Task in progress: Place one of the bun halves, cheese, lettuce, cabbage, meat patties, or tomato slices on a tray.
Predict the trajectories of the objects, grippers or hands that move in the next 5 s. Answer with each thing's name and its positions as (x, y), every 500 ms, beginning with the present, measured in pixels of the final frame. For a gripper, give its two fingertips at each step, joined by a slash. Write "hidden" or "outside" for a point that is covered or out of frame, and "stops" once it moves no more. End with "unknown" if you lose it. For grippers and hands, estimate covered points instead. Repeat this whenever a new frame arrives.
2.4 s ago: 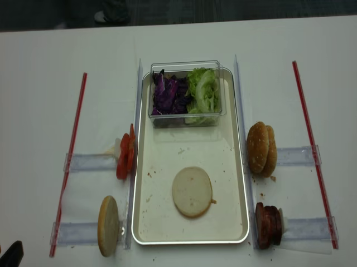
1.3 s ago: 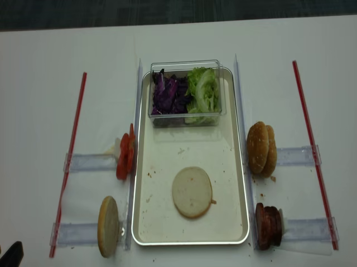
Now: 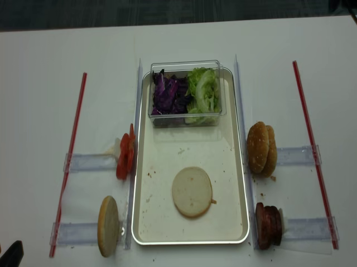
right gripper: (331, 12)/(356, 11) outside outside (279, 10)/(314, 11) (226, 48)/(258, 48) (193, 74)/(223, 74) (188, 85)/(216, 88) (188, 94)/(213, 97) (195, 99)/(208, 100) (199, 101)/(203, 101) (198, 97)/(202, 97)

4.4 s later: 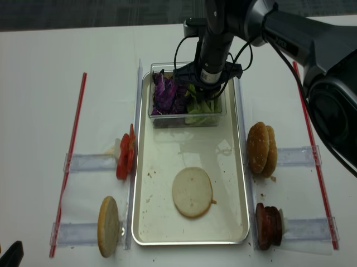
green lettuce leaf: (204, 92) (204, 90) (203, 86) (202, 82) (202, 102) (203, 148) (198, 177) (192, 184) (192, 186) (191, 184) (190, 182)
right gripper: (199, 101)/(204, 101) (199, 99)/(203, 99) (196, 92)/(201, 92) (194, 86)/(198, 86) (194, 106)/(198, 106) (197, 154)/(201, 154) (193, 182)/(197, 182) (188, 191)/(192, 191) (186, 200)/(196, 198) (180, 203)/(203, 196) (173, 189)/(204, 177)

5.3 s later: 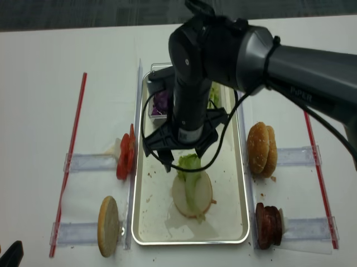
right gripper: (168, 171)/(200, 157) (159, 115)/(194, 105) (176, 91)/(210, 86) (208, 64)/(241, 62) (249, 32)/(284, 33) (282, 14)/(318, 16) (308, 31)/(339, 34) (339, 85)/(356, 87) outside outside outside

